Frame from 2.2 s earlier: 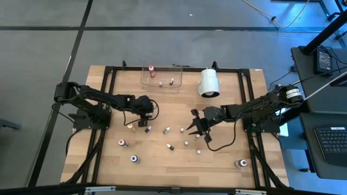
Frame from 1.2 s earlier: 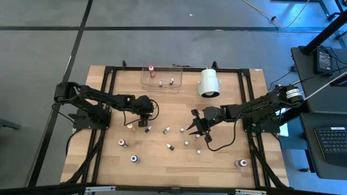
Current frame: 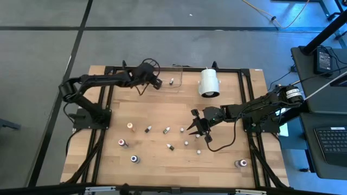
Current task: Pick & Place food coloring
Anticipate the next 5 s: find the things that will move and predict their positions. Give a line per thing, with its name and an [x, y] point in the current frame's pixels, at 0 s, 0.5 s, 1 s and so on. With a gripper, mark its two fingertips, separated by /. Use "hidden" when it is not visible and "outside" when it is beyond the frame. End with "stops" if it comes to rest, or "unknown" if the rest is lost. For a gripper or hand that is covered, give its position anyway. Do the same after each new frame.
small white-capped dropper bottle: [182, 130] [182, 130] [182, 130] [182, 130] [182, 130] [182, 130] [182, 130] [182, 130] [181, 115] [172, 81] hidden
robot's left gripper: [155, 76]/[157, 77] [156, 80]/[158, 81] [156, 80]/[158, 81] [156, 79]/[158, 81] [164, 75]/[166, 77] [167, 80]/[169, 82] [167, 80]/[169, 82] [167, 80]/[169, 82] [167, 80]/[169, 82] [165, 86]/[166, 89] [164, 86]/[166, 89]
robot's right gripper: [189, 134]/[187, 130] [189, 134]/[187, 130] [189, 134]/[187, 130] [186, 134]/[185, 129] [184, 131]/[183, 126] [180, 133]/[179, 129] [182, 132]/[181, 128] [182, 132]/[181, 129] [180, 116]/[180, 113] [172, 81]/[173, 79] [172, 79]/[173, 77]

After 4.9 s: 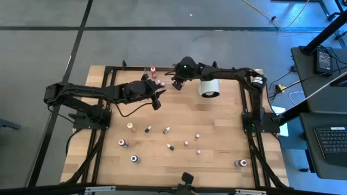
robot's left gripper: [164, 86]/[166, 90] [164, 86]/[166, 89] [164, 86]/[166, 89] [164, 86]/[166, 89] [164, 86]/[166, 89] [164, 86]/[166, 89] [164, 86]/[165, 90] [166, 91]/[167, 94] [167, 92]/[168, 95] [166, 96]/[167, 102] [148, 112]/[150, 117]
robot's right gripper: [172, 78]/[173, 76] [172, 80]/[173, 78] [172, 80]/[173, 78] [172, 80]/[173, 78] [172, 81]/[174, 78] [172, 81]/[174, 78] [169, 86]/[170, 82] [182, 116]/[181, 111] [186, 120]/[185, 116] stops

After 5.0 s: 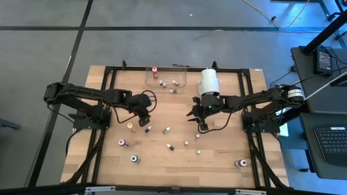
robot's left gripper: [148, 112]/[150, 117] [140, 113]/[142, 116] [141, 113]/[143, 117] [142, 112]/[146, 119] [137, 116]/[142, 123] [130, 120]/[136, 127] [130, 121]/[135, 129] [127, 121]/[133, 128] [126, 122]/[132, 129] [127, 123]/[132, 128] [130, 126]/[133, 129]

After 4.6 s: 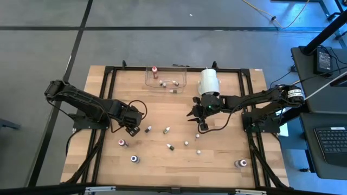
orange food coloring bottle: hidden hidden [152, 105] hidden hidden hidden hidden hidden hidden hidden [153, 80]
robot's left gripper: [128, 124]/[132, 128] [130, 126]/[133, 128] [143, 109]/[146, 112] [154, 80]/[157, 83] [154, 73]/[156, 75] [152, 76]/[155, 78] [152, 76]/[155, 78] [152, 76]/[155, 78] [151, 76]/[154, 79] [150, 70]/[154, 74] [156, 73]/[159, 79]

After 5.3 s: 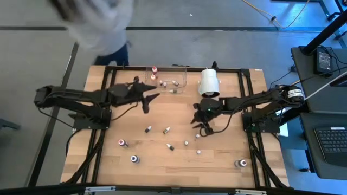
robot's right gripper: [192, 128]/[191, 124] [200, 133]/[199, 129] [197, 134]/[196, 128] [197, 138]/[196, 130] [198, 140]/[197, 134] [198, 137]/[197, 135] [180, 111]/[180, 108] [175, 79]/[176, 76] [176, 83]/[177, 81] [178, 85]/[179, 83] [178, 85]/[179, 83]

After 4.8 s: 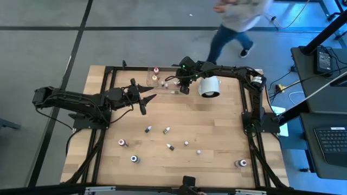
robot's left gripper: [154, 88]/[157, 94] [154, 88]/[157, 94] [154, 88]/[157, 94] [154, 88]/[157, 94] [154, 87]/[156, 93] [154, 87]/[156, 93] [156, 92]/[158, 98] [140, 114]/[141, 120] [126, 133]/[131, 138] [121, 140]/[126, 144] [119, 139]/[125, 143]
robot's right gripper: [178, 85]/[179, 83] [178, 85]/[179, 83] [178, 85]/[179, 83] [178, 86]/[179, 82] [176, 85]/[176, 81] [187, 118]/[186, 113] [190, 121]/[189, 117] stops

